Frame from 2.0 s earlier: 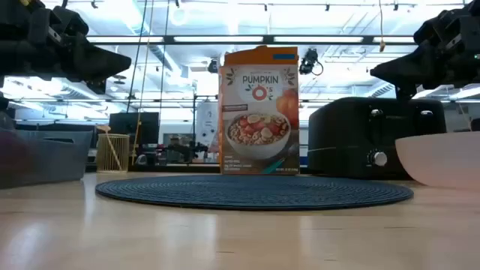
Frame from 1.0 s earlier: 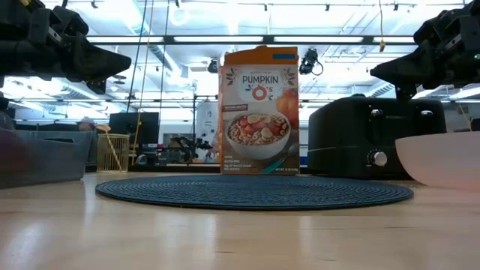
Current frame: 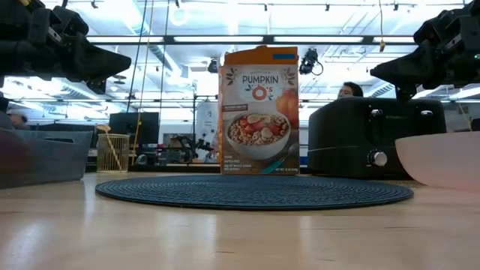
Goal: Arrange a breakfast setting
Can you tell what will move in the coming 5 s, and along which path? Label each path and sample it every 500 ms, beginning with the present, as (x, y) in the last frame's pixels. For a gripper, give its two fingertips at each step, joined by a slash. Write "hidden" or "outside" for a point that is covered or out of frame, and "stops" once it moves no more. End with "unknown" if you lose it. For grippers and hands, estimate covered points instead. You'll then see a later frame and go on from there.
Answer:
robot's right gripper: (373, 70)/(371, 73) (373, 70)/(371, 73) (376, 8)/(375, 11) outside outside outside outside outside outside outside (329, 58)/(329, 59)

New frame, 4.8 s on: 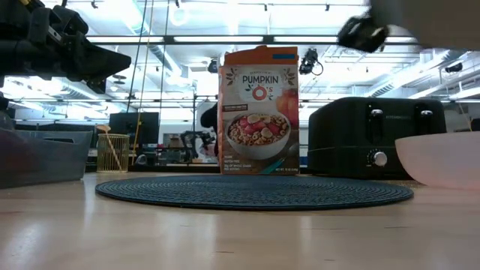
white plate: (457, 15) (300, 80) (165, 134) (116, 153) (93, 173) (91, 177) stops
pale pink bowl: (456, 160) (456, 160) (456, 160) (456, 160) (456, 160) (456, 160) (456, 160) (424, 114) (342, 108) (259, 140) (254, 143)
robot's right gripper: (433, 46)/(431, 48) (256, 92)/(257, 93) (237, 153)/(238, 154) (214, 167)/(215, 168) (205, 158)/(216, 166) (376, 72)/(388, 77) (416, 156)/(439, 156) (434, 131)/(435, 131) (319, 82)/(318, 82) (290, 140)/(289, 140) (290, 141)/(288, 140)

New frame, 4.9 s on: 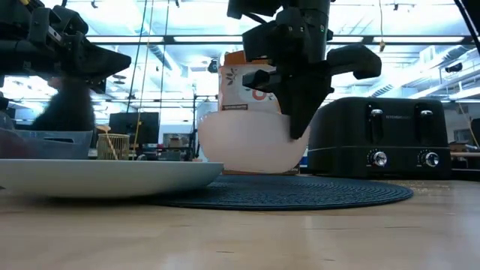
pale pink bowl: (253, 141) (255, 152) (255, 156) stops
bagel half: hidden hidden hidden hidden hidden hidden hidden hidden hidden (335, 84) (331, 26)
robot's left gripper: (131, 63)/(129, 61) (131, 63)/(129, 61) (131, 63)/(129, 61) (131, 63)/(129, 61) (131, 61)/(129, 59) (131, 58)/(130, 54) (130, 50)/(129, 45) (120, 10)/(118, 5) outside outside outside
robot's right gripper: (292, 141)/(291, 141) (304, 154)/(298, 153) (302, 92)/(286, 94) (316, 60)/(333, 63) (318, 100)/(343, 102) (323, 105)/(344, 106) (329, 110)/(346, 110) (325, 108)/(340, 111) (326, 111)/(335, 112) (333, 85)/(339, 86) (342, 8)/(343, 15)

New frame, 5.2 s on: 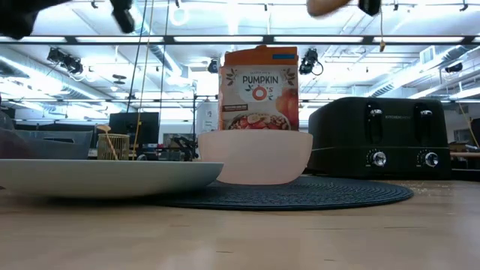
bagel half: (329, 2) hidden hidden hidden hidden hidden hidden hidden (161, 4) (126, 55) (125, 95)
robot's left gripper: outside outside outside outside outside outside outside outside outside (91, 55)/(83, 57) (89, 112)/(83, 117)

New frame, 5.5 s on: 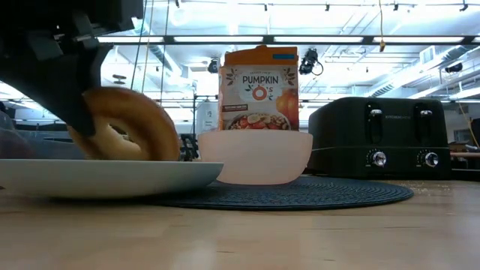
bagel half: (124, 135) (131, 143) (125, 150) (131, 156) (137, 163) (141, 167) stops
robot's left gripper: (90, 129)/(83, 134) (99, 140)/(92, 145) (85, 145)/(65, 157) (77, 148)/(46, 162) (75, 68)/(55, 70) (82, 46)/(85, 42) outside/(33, 95) outside outside/(0, 119) outside/(3, 125) outside/(21, 119)

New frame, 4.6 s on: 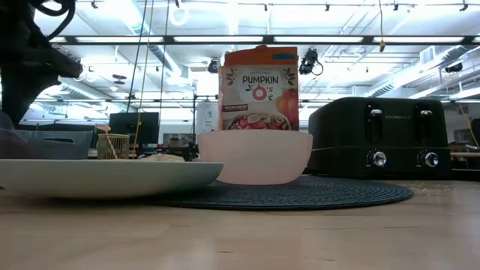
robot's left gripper: outside/(5, 127) outside/(40, 107) (13, 107)/(55, 109) outside/(37, 118) outside/(11, 146) outside outside/(11, 152) outside/(9, 152) outside/(0, 156) outside outside

